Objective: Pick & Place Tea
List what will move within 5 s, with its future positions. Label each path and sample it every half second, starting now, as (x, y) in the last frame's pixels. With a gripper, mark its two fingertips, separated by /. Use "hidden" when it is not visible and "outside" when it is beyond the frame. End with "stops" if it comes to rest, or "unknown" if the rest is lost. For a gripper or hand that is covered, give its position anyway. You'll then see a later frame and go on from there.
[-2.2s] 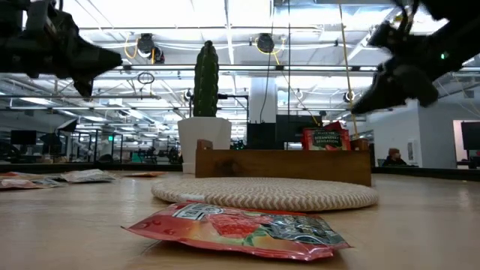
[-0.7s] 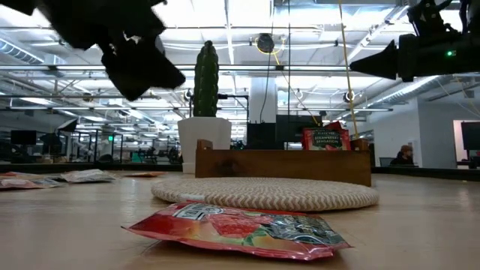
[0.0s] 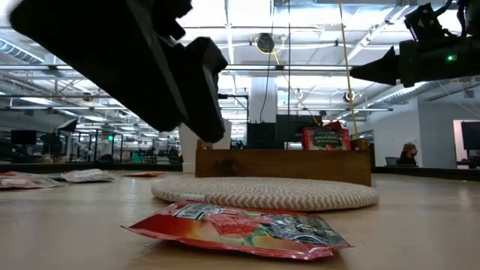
red strawberry tea packet: (239, 230) (239, 230) (309, 229) (303, 229) (303, 229) (303, 229) (329, 226) (336, 224) (358, 220) (368, 232) (371, 234)
robot's left gripper: (225, 133)/(190, 122) (219, 181)/(176, 183) (226, 199)/(185, 210) (240, 163)/(197, 180) (245, 131)/(197, 158) (261, 172)/(205, 225) (258, 178)/(212, 227) (243, 203)/(222, 223) (233, 217)/(232, 218) (213, 164)/(209, 164) (279, 176)/(271, 161)

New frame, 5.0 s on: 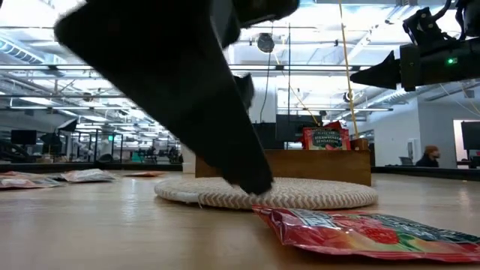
red strawberry tea packet: (371, 234) (380, 239) (427, 262) (348, 253) (270, 244) (191, 235) (153, 233) (144, 205) (233, 83) (293, 21) (309, 25)
robot's left gripper: (279, 176)/(271, 161) (314, 215)/(308, 213) (319, 257)/(317, 257) (237, 190)/(237, 190) (229, 90)/(226, 85) (200, 189)/(191, 167) (199, 247)/(183, 248) (195, 243)/(194, 243) (271, 22)/(271, 21) (306, 12)/(306, 12) outside
robot's right gripper: (351, 96)/(354, 95) (351, 96)/(354, 95) (351, 97)/(354, 96) (351, 97)/(354, 96) (351, 97)/(354, 96) (351, 97)/(354, 96) (351, 97)/(354, 96) (351, 97)/(354, 96) (351, 97)/(354, 96) (351, 84)/(350, 88) (348, 75)/(350, 79)

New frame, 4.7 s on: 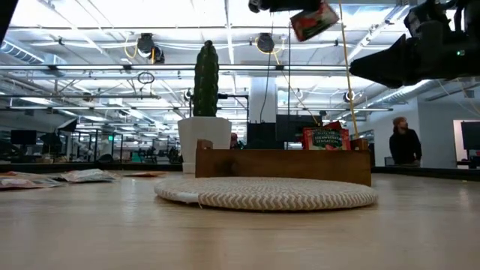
red strawberry tea packet: (314, 20) (305, 28) (301, 32) (300, 33) (299, 34) (297, 35) (299, 36) (306, 39) (324, 69) (341, 110) (339, 115)
robot's left gripper: (317, 2)/(317, 2) (300, 13)/(300, 13) (299, 16)/(299, 16) (298, 25)/(298, 25) (296, 18)/(296, 18) (297, 17)/(297, 17) (299, 18)/(300, 17) (278, 13)/(281, 14) (259, 55)/(261, 56) (249, 70)/(251, 71) (249, 71)/(250, 72)
robot's right gripper: (350, 86)/(350, 88) (341, 58)/(342, 63) (304, 41)/(306, 47) (300, 37)/(304, 42) (301, 43)/(306, 47) (303, 42)/(305, 43) (305, 47)/(305, 47) (309, 37)/(309, 37) (340, 71)/(340, 71) (355, 114)/(355, 114) (352, 110)/(352, 110)

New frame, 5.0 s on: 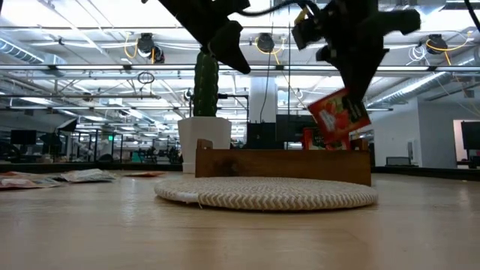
red strawberry tea packet: (339, 115) (346, 118) (351, 122) (327, 110) (294, 89) (311, 111) (321, 123) (326, 131) (329, 136) stops
robot's right gripper: (352, 110)/(352, 110) (359, 110)/(359, 110) (377, 131)/(377, 131) (337, 104)/(337, 104) (308, 96)/(308, 96) (326, 123)/(326, 123) (331, 148)/(331, 148) (331, 148)/(331, 148) (324, 112)/(323, 113) (312, 127)/(309, 128) (306, 125)/(306, 125)

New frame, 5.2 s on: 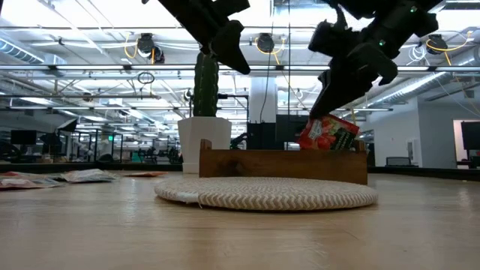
red strawberry tea packet: (328, 136) (322, 133) (329, 133) (328, 136) (319, 149) (320, 145) (320, 143) (319, 140) stops
robot's left gripper: (248, 71)/(250, 72) (248, 71)/(250, 72) (249, 71)/(251, 71) (251, 68)/(253, 69) (251, 68)/(253, 68) (251, 68)/(253, 69) (251, 68)/(253, 69) (251, 68)/(253, 69) (246, 82)/(248, 83) (255, 111)/(256, 111) (259, 107)/(260, 107)
robot's right gripper: (304, 120)/(304, 120) (307, 113)/(307, 113) (321, 112)/(321, 112) (319, 116)/(319, 116) (311, 132)/(311, 132) (317, 131)/(317, 131) (318, 136)/(319, 136) (318, 118)/(318, 120) (325, 70)/(324, 73) (338, 83)/(334, 84) (403, 93)/(379, 98)

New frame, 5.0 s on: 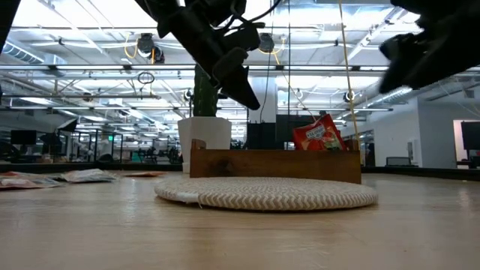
orange and black tea packet: hidden hidden hidden hidden (463, 195) (463, 194) (464, 194) (470, 197) (477, 195) (471, 187) (355, 109)
robot's left gripper: (259, 107)/(260, 107) (259, 107)/(260, 107) (259, 106)/(260, 106) (259, 106)/(260, 106) (259, 106)/(260, 106) (259, 106)/(260, 106) (259, 106)/(260, 106) (259, 106)/(261, 106) (259, 106)/(261, 106) (260, 106)/(261, 106) (272, 93)/(274, 91)
robot's right gripper: (403, 93)/(379, 98) outside outside outside (450, 196)/(444, 201) (414, 176)/(405, 180) (445, 126)/(422, 131) outside/(455, 191) outside outside (326, 99)/(326, 99)

